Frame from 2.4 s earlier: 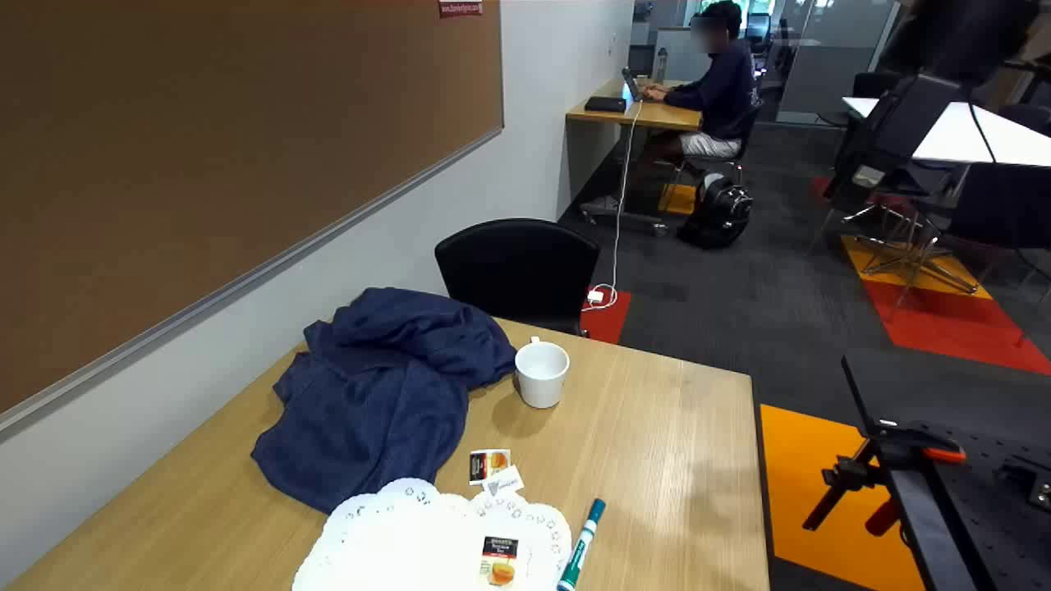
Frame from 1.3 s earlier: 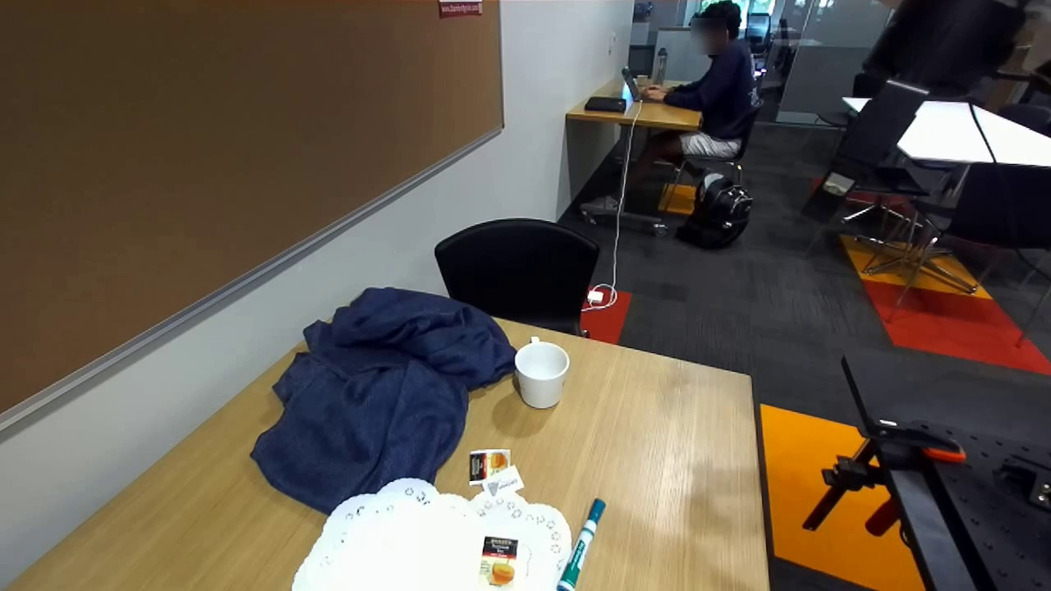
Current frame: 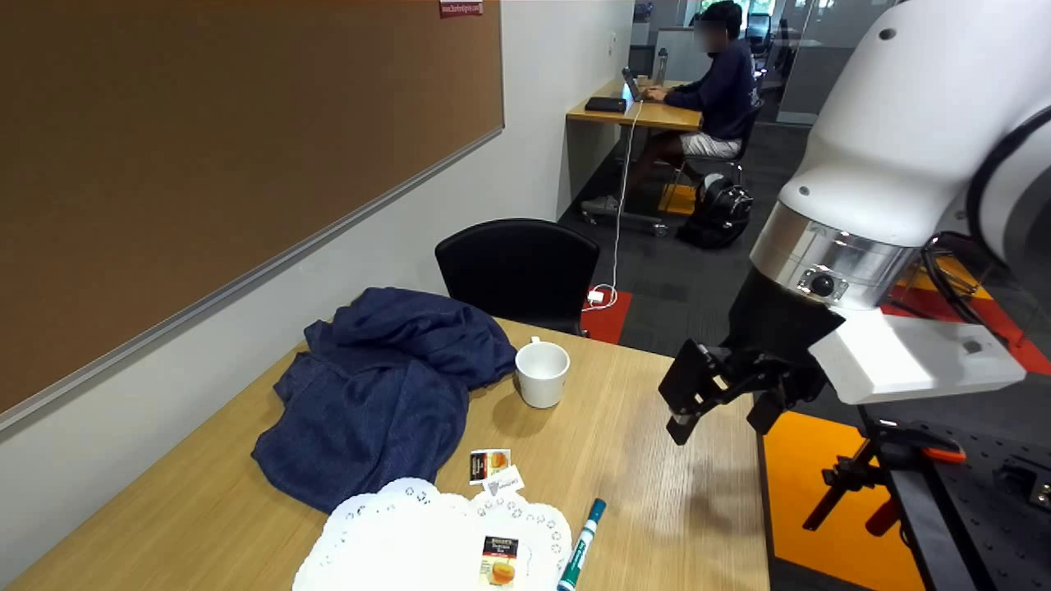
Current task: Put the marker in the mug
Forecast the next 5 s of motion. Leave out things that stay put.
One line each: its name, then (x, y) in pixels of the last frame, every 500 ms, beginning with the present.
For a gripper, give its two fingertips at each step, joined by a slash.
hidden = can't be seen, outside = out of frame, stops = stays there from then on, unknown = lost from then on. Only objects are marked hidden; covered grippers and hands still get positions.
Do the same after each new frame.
gripper: (749, 423)/(677, 432) (747, 425)/(674, 434) (716, 447)/(644, 455) (715, 484)/(640, 482) (677, 529)/(600, 512) (653, 542)/(584, 516) (642, 545)/(576, 520) (631, 544)/(567, 518) (619, 543)/(567, 522) (611, 548)/(566, 531) (591, 545)/(578, 540)

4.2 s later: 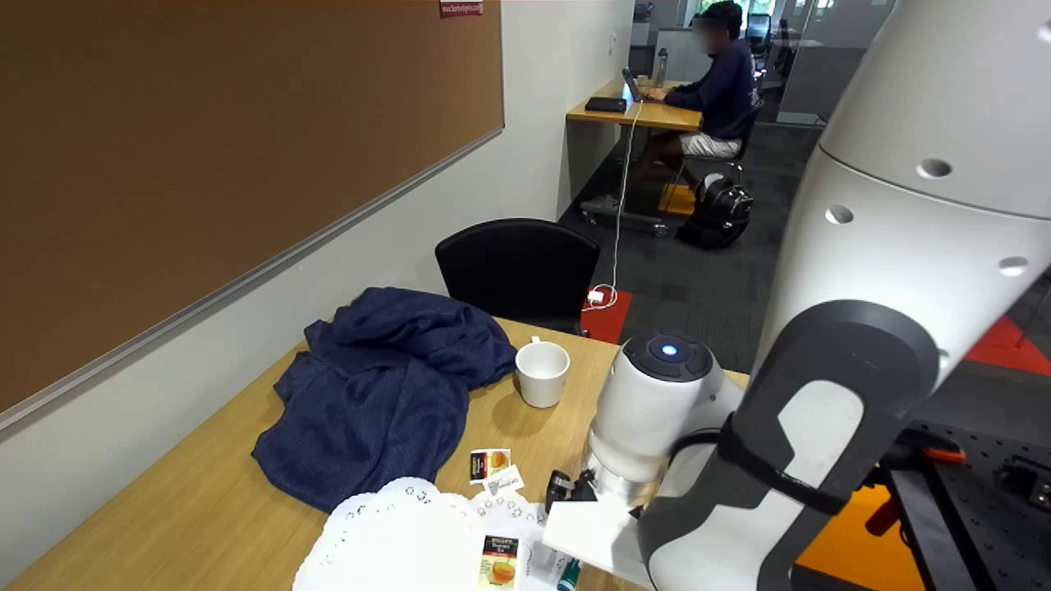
green and white marker: (581, 547) (583, 548) (585, 548) (587, 527) (617, 460) (638, 392) (634, 376) (619, 360) (599, 335) (588, 316) (575, 312)
gripper: (616, 545)/(566, 526) (603, 548)/(571, 536) (590, 545)/(577, 540) (592, 531)/(578, 526) (622, 459)/(608, 455) (647, 377)/(633, 373) (646, 382)/(633, 379) (622, 369)/(609, 366) (605, 337)/(594, 335) (597, 312)/(586, 311) (589, 309)/(578, 309)

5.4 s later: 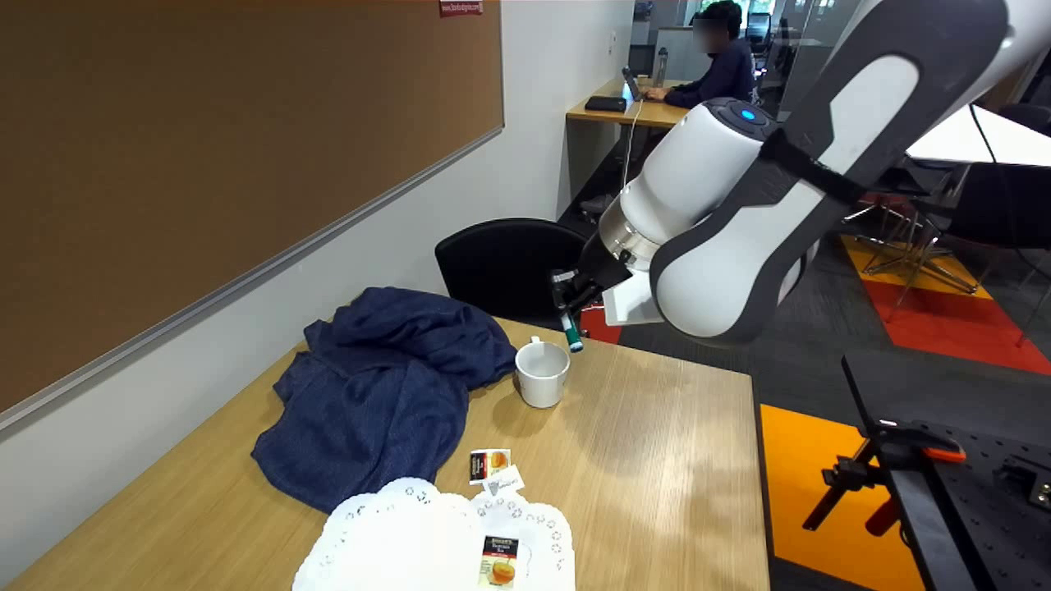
green and white marker: (565, 310) (560, 287) (568, 291) (571, 294) (568, 273) (570, 264) (573, 266) (574, 258) (563, 262) (540, 291) (545, 326)
gripper: (570, 308)/(559, 309) (564, 286)/(555, 288) (573, 290)/(566, 294) (575, 294)/(568, 298) (574, 269)/(566, 273) (573, 260)/(565, 264) (577, 262)/(568, 266) (578, 254)/(569, 257) (570, 246)/(560, 250) (534, 289)/(525, 292) (543, 293)/(533, 297)

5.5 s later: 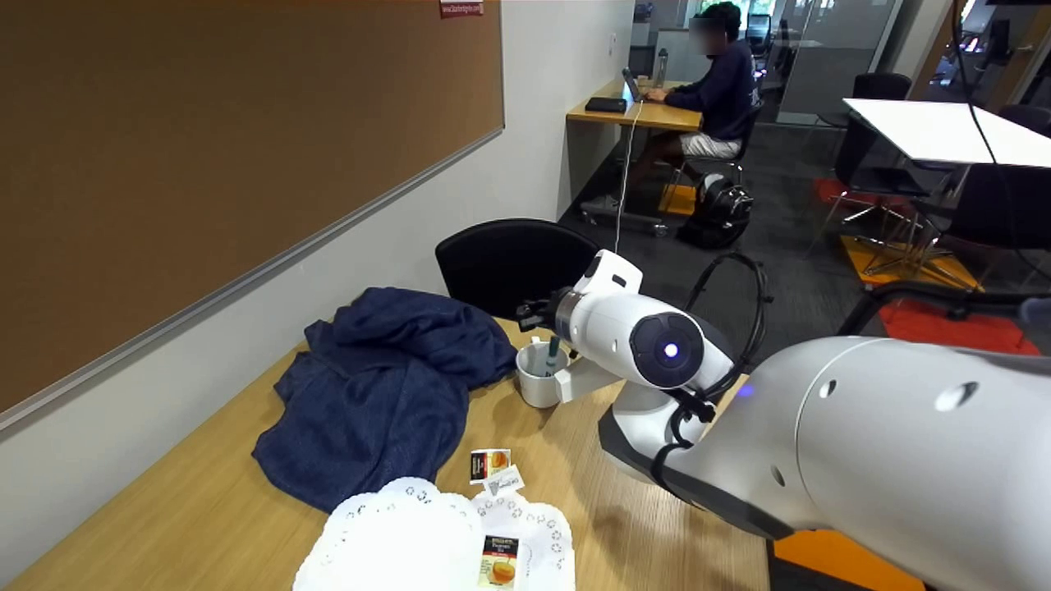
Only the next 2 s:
gripper: (552, 294)/(528, 303) (571, 274)/(523, 288) (528, 244)/(477, 258) (505, 228)/(455, 241) (524, 229)/(478, 242)

